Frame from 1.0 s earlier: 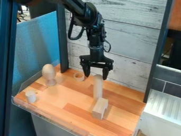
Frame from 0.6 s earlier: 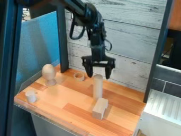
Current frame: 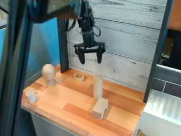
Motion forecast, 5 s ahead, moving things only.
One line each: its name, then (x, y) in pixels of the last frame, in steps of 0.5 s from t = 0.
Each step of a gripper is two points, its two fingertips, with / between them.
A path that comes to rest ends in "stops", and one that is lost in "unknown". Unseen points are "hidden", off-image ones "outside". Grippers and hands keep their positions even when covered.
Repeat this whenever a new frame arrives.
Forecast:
wooden ring: (79, 77) (79, 77) (78, 77) (78, 77) (77, 77) (82, 72) (87, 67) (91, 64) (93, 70) (98, 71) (98, 73)
black robot gripper: (83, 64)/(100, 63) (76, 69)/(91, 71) (74, 73)/(89, 74) (72, 76)/(86, 77) (71, 78)/(84, 79) (75, 74)/(89, 74) (80, 69)/(94, 69) (84, 66)/(99, 66) (86, 71)/(101, 72) (90, 72)/(105, 74) (90, 74)/(105, 76)

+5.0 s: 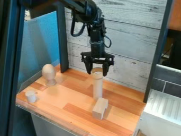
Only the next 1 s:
wooden ring: (98, 73) (97, 76) (97, 78)
black robot gripper: (90, 74)/(105, 76) (89, 76)/(104, 79) (89, 79)/(105, 81)

